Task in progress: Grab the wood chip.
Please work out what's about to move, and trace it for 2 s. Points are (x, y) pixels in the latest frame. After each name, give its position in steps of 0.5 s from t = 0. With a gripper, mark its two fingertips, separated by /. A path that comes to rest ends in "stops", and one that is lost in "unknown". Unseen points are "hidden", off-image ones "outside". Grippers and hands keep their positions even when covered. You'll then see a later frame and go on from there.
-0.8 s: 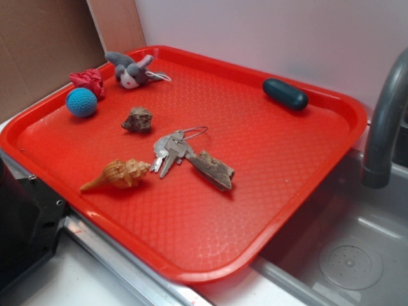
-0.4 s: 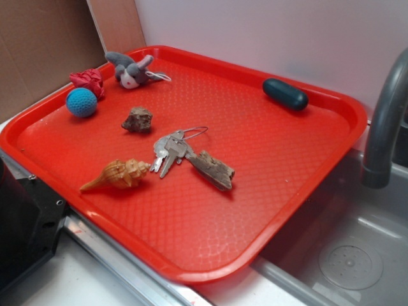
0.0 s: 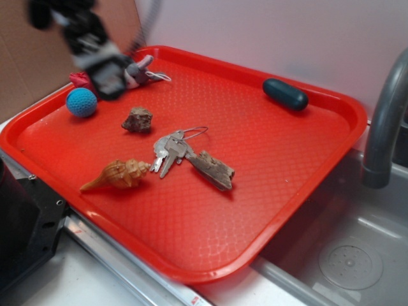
brown wood chip: (212, 170) (212, 170) (212, 170) (228, 171) (237, 171)
black robot gripper: (112, 98)/(117, 70) (151, 150)/(165, 108) (183, 189)/(201, 139) (194, 200)/(213, 157) (201, 207)/(221, 167)

